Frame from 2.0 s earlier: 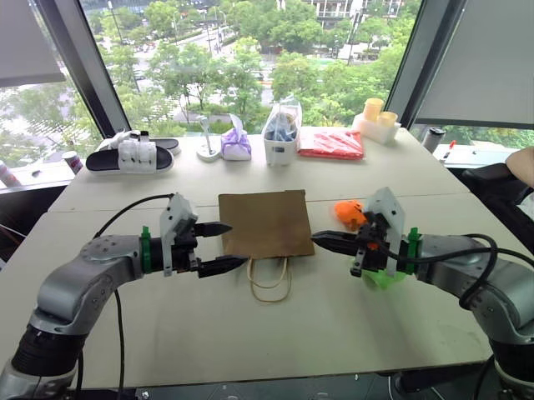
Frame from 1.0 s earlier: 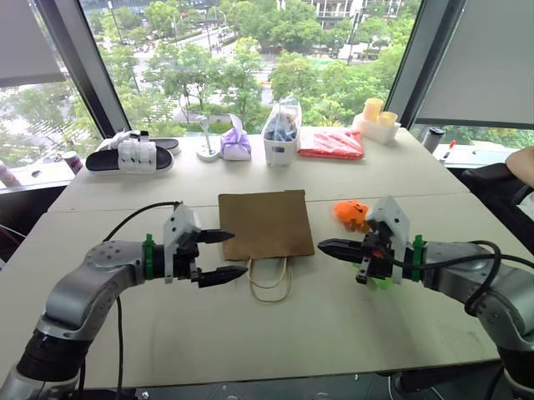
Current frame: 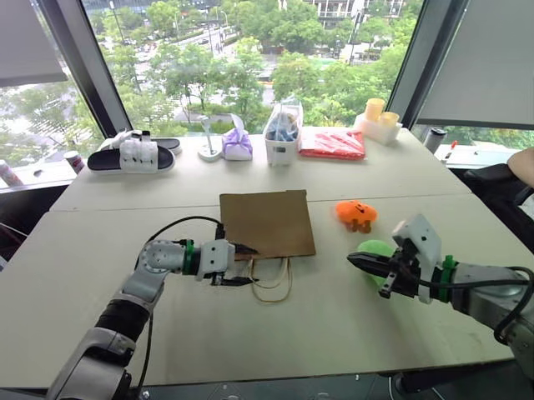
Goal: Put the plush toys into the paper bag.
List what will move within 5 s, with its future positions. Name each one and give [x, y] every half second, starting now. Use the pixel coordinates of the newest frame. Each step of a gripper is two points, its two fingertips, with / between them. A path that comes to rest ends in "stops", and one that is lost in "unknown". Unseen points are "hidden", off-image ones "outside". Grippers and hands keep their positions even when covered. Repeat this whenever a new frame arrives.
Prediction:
brown paper bag: [266, 225] [267, 225] [267, 224] [266, 222] [266, 221] [269, 212] [259, 218] [249, 224] stops
green plush toy: [377, 265] [377, 265] [373, 256] [369, 247] [348, 232] [280, 238] [328, 231] [375, 223] [370, 248] [370, 254] [370, 254]
left gripper: [259, 252]/[259, 280] [269, 256]/[269, 258] [267, 243]/[267, 245] [265, 230]/[265, 232] [264, 218]/[264, 221] [273, 198]/[273, 201] [267, 205]/[267, 208] [261, 212]/[261, 214] [267, 210]/[267, 212] [266, 208]/[266, 210] [267, 200]/[267, 202]
right gripper: [347, 256]/[347, 258] [358, 251]/[358, 253] [358, 246]/[357, 251] [358, 242]/[356, 248] [342, 233]/[339, 241] [276, 240]/[274, 248] [324, 232]/[321, 240] [371, 223]/[369, 232] [340, 237]/[331, 249] [276, 233]/[275, 237] [266, 225]/[265, 229]

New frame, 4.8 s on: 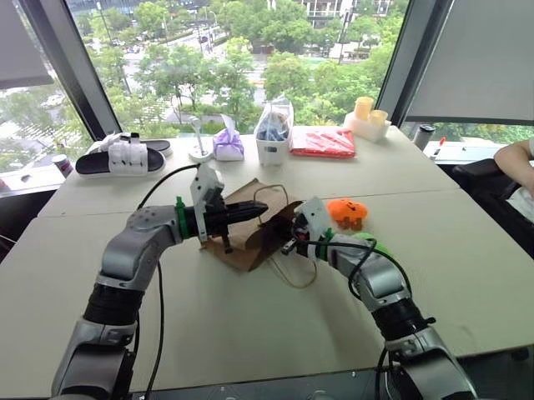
brown paper bag: [249, 225] [249, 224] [248, 223] [252, 226] [253, 226] [251, 226] [239, 233] [226, 240] [215, 248] [223, 256] [231, 264]
left gripper: [268, 206]/[268, 208] [266, 191]/[266, 193] [264, 175]/[264, 178] [273, 201]/[273, 204] [273, 200]/[273, 203] [273, 197]/[273, 200] [277, 190]/[277, 193] [281, 184]/[281, 186] [281, 183]/[281, 186] [267, 196]/[267, 199] [254, 209]/[254, 212]
right gripper: [266, 223]/[265, 227] [265, 228]/[264, 232] [264, 232]/[262, 236] [322, 240]/[310, 250] [363, 248]/[348, 262] [357, 245]/[352, 253] [310, 237]/[307, 245] [264, 229]/[262, 238] [243, 224]/[240, 233] [291, 216]/[282, 228] [338, 209]/[325, 223]

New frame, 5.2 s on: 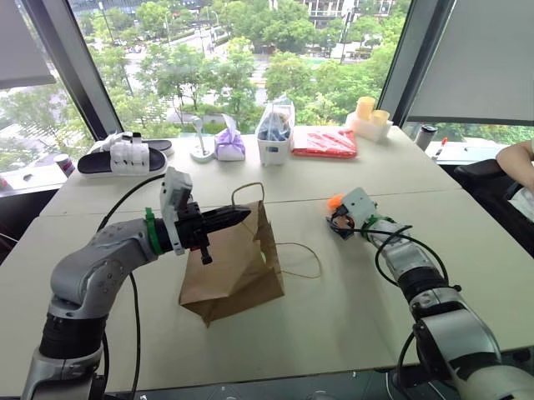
brown paper bag: [231, 264] [226, 264] [219, 265] [214, 264] [208, 263] [201, 263] [199, 262] [209, 258] [240, 243] [272, 229] [283, 224]
orange plush toy: [347, 209] [336, 209] [292, 223] [250, 248] [243, 252] [235, 257] [233, 258] [238, 254] [257, 238] [276, 222] [283, 217]
left gripper: [251, 210]/[251, 212] [246, 209]/[246, 212] [231, 206]/[231, 209] [230, 208]/[230, 211] [233, 220]/[233, 222] [235, 231]/[235, 234] [238, 236]/[238, 238] [241, 232]/[241, 234] [247, 211]/[248, 213] [253, 190]/[254, 192] [248, 190]/[257, 200]
right gripper: [340, 206]/[326, 219] [333, 206]/[328, 212] [293, 220]/[289, 227] [252, 242]/[247, 252] [259, 241]/[252, 262] [266, 240]/[256, 271] [280, 247]/[269, 272] [285, 244]/[277, 255] [299, 210]/[295, 218] [313, 177]/[312, 181] [328, 160]/[319, 170]

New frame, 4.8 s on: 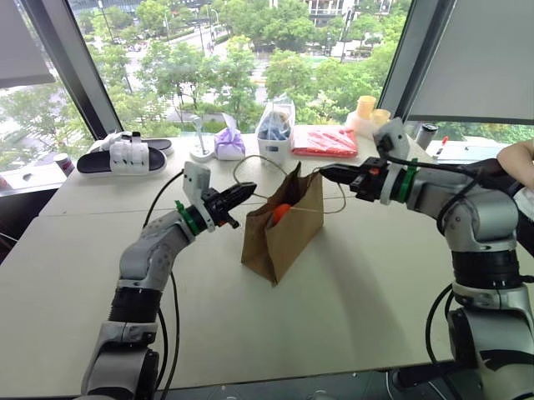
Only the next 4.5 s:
brown paper bag: [283, 224] [283, 224] [284, 224] [286, 224] [289, 223] [292, 221] [310, 219] [308, 235] [305, 240] [303, 241]
left gripper: [256, 183]/[257, 186] [239, 197]/[258, 216] [244, 216]/[263, 239] [253, 225]/[272, 251] [265, 224]/[279, 241] [271, 224]/[276, 227] [277, 215]/[280, 218] [272, 221]/[276, 238] [253, 221]/[259, 244] [230, 218]/[240, 246]
right gripper: [319, 168]/[319, 171] [339, 150]/[319, 169] [332, 204]/[320, 217] [314, 235]/[309, 241] [299, 234]/[299, 236] [327, 238]/[327, 240] [383, 232]/[383, 234] [391, 237]/[391, 239] [378, 240]/[378, 243] [361, 242]/[361, 245]

